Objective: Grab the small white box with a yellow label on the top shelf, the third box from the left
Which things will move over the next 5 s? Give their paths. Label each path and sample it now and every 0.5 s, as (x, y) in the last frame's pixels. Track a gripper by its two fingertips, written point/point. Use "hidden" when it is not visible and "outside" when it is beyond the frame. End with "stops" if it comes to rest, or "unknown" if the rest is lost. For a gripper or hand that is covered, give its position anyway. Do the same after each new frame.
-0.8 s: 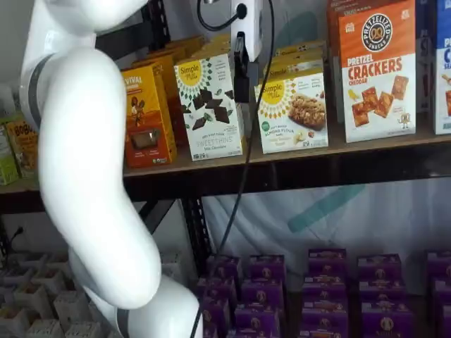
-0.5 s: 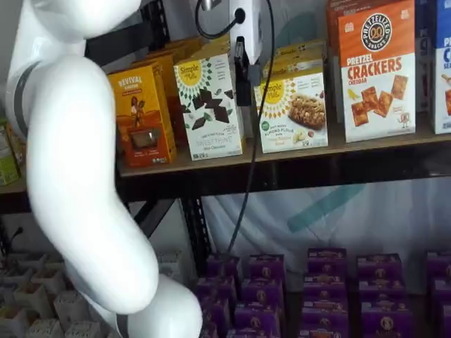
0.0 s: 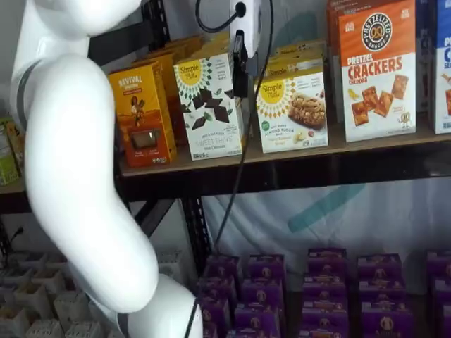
small white and yellow almond flour bar box: (291, 112) (291, 112) (291, 112) (291, 112) (291, 112) (291, 112) (291, 112) (289, 113) (287, 113) (273, 122) (256, 132)
gripper: (241, 94)/(250, 73) (262, 93)/(268, 69) (274, 103)/(279, 85) (275, 104)/(280, 88) (276, 106)/(280, 91) (275, 106)/(279, 95) (275, 105)/(278, 96) (277, 106)/(279, 99) (274, 105)/(276, 99) (256, 112)/(259, 105) (238, 124)/(242, 117)

